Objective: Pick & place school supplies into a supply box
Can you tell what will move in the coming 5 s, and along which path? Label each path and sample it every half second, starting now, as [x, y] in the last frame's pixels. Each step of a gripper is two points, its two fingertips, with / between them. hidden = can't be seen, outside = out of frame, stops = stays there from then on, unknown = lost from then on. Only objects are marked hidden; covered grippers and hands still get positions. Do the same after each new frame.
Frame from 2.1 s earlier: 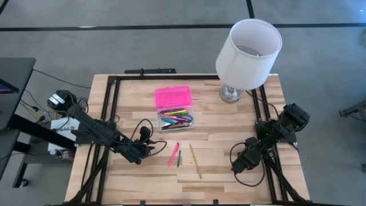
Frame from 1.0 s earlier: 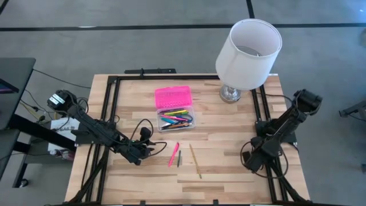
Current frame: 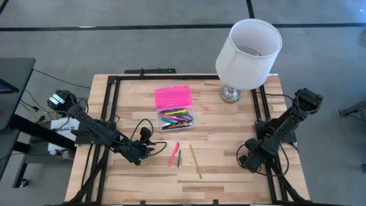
robot's left gripper: [156, 145]/[155, 149] [156, 145]/[155, 149] [156, 144]/[155, 148] [157, 139]/[156, 143] [157, 139]/[156, 143] [156, 139]/[156, 143] [160, 145]/[159, 149] [166, 147]/[165, 152] [174, 150]/[174, 155] [174, 148]/[175, 152] [174, 151]/[174, 156]
robot's right gripper: [254, 159]/[254, 159] [237, 156]/[237, 156] [218, 146]/[218, 146] [201, 131]/[201, 131] [186, 118]/[186, 118] [181, 116]/[181, 115] [182, 118]/[183, 114] [189, 116]/[189, 111] [196, 121]/[196, 116] [210, 125]/[211, 119] [211, 129]/[212, 123]

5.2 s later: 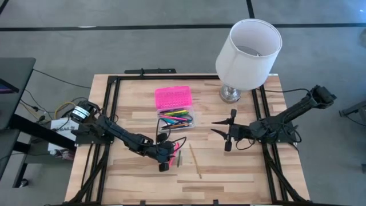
pink highlighter: [173, 155] [176, 155] [176, 153] [177, 149] [177, 150] [177, 150] [177, 150] [177, 144] [178, 133] [176, 127] [174, 121]
robot's left gripper: [175, 152]/[175, 156] [174, 153]/[175, 157] [173, 150]/[173, 154] [176, 147]/[176, 151] [174, 147]/[174, 150] [174, 149]/[174, 150] [176, 148]/[176, 149] [178, 142]/[178, 144] [178, 129]/[178, 130] [172, 114]/[173, 116] [172, 112]/[172, 114]

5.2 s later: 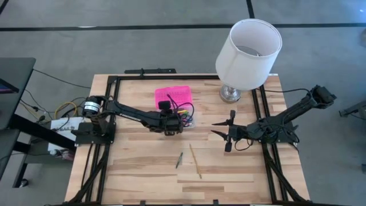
robot's left gripper: [172, 112]/[173, 115] [174, 126]/[173, 130] [161, 137]/[160, 141] [151, 136]/[152, 141] [141, 138]/[140, 143] [139, 135]/[139, 140] stops
robot's right gripper: [211, 130]/[212, 125] [208, 128]/[209, 123] [198, 133]/[198, 128] [185, 145]/[186, 141] [189, 152]/[191, 149] [193, 156]/[196, 152] [194, 159]/[197, 155] [197, 160]/[199, 157] [203, 157]/[206, 155] [204, 155]/[205, 154] [204, 154]/[204, 154]

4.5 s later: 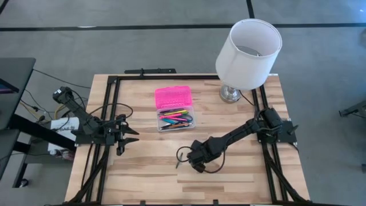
yellow pencil: hidden hidden hidden [198, 156] [182, 134] [180, 129] [177, 124] stops
robot's left gripper: [139, 135]/[139, 139] [139, 135]/[139, 140] [139, 135]/[139, 140] [139, 135]/[139, 140] [139, 135]/[139, 140] [140, 135]/[139, 140] [140, 135]/[139, 140] [140, 137]/[139, 142] [139, 133]/[138, 138] [139, 122]/[139, 127] [144, 128]/[145, 133]
robot's right gripper: [204, 155]/[205, 154] [204, 154]/[204, 154] [204, 152]/[204, 152] [201, 140]/[201, 140] [184, 122]/[184, 122] [177, 115]/[177, 115] [176, 117]/[177, 115] [182, 113]/[183, 110] [199, 110]/[201, 107] [203, 121]/[204, 118] [199, 128]/[199, 124]

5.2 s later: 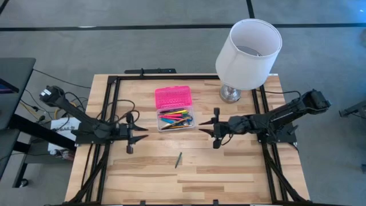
robot's left gripper: [148, 130]/[148, 135] [166, 141]/[166, 146] [176, 148]/[176, 153] [178, 154]/[178, 158] [180, 152]/[180, 156] [179, 155]/[180, 160] [180, 153]/[180, 160] [178, 156]/[178, 163] [174, 156]/[174, 162] [173, 156]/[173, 160] [173, 155]/[172, 158]

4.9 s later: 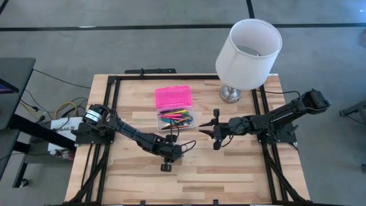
robot's left gripper: [173, 156]/[172, 158] [171, 156]/[170, 157] [167, 155]/[167, 156] [164, 153]/[164, 154] [164, 150]/[164, 151] [164, 133]/[164, 134] [167, 122]/[167, 123] [170, 113]/[170, 115] [169, 107]/[169, 112] [162, 106]/[163, 110] [154, 109]/[155, 113]
robot's right gripper: [199, 130]/[199, 127] [199, 130]/[199, 127] [199, 130]/[199, 127] [199, 130]/[199, 127] [199, 130]/[199, 127] [199, 130]/[199, 127] [199, 131]/[199, 127] [199, 131]/[199, 127] [199, 127]/[199, 123] [198, 123]/[198, 119] [183, 115]/[184, 111]

